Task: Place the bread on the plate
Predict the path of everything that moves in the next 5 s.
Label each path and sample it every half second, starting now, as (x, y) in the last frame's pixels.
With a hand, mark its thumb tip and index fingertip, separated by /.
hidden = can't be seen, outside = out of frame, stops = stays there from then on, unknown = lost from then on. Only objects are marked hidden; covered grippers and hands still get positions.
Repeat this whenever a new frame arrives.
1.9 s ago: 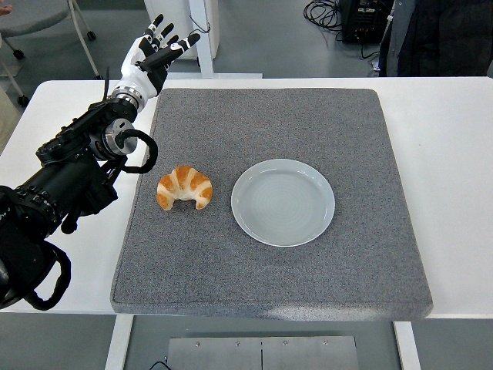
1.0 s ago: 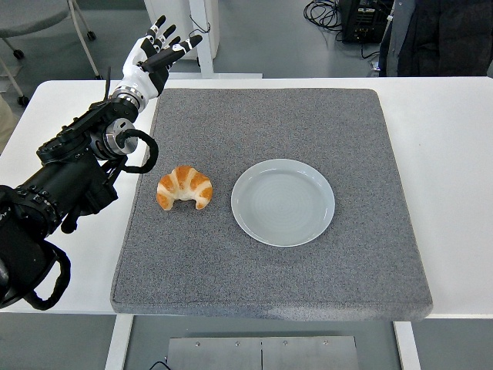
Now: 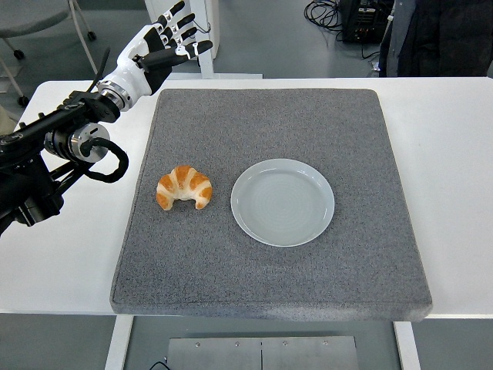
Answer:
croissant: (184, 187) (184, 187) (184, 187) (184, 187) (184, 187) (184, 187) (184, 187) (185, 186) (185, 176) (184, 142) (186, 94)
white and black robot hand: (211, 44)/(183, 3) (201, 75)/(178, 18) (195, 124)/(189, 55) (187, 160)/(197, 86) (180, 191)/(199, 120) (181, 204)/(202, 137) (188, 204)/(207, 142) (194, 201)/(210, 162) (197, 190)/(212, 166) (197, 156)/(213, 132) (200, 110)/(217, 85)

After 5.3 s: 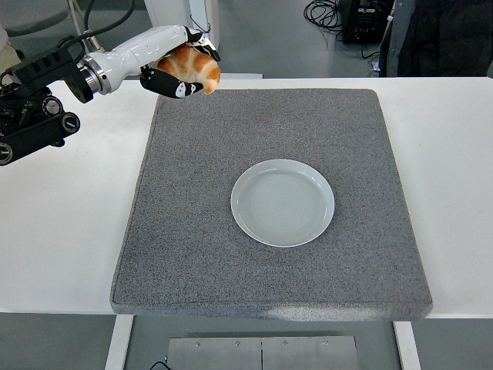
croissant: (189, 69) (232, 66) (286, 87) (314, 131) (311, 164) (299, 182) (289, 193) (287, 197) (284, 193) (277, 187) (277, 187)
white and black robot hand: (203, 86)/(220, 60) (245, 82)/(264, 56) (296, 106)/(320, 82) (320, 148)/(347, 129) (315, 179)/(342, 164) (303, 195)/(328, 183) (293, 205)/(317, 193) (290, 209)/(314, 196) (287, 206)/(323, 177) (283, 183)/(335, 125) (279, 126)/(313, 52)

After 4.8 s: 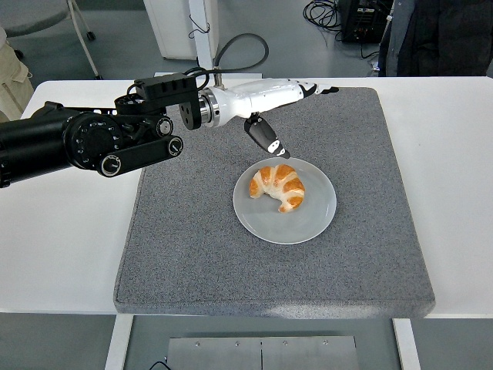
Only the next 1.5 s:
white and black robot hand: (289, 156)/(338, 89) (266, 86)/(279, 2) (225, 45)/(193, 0) (197, 35)/(164, 0)

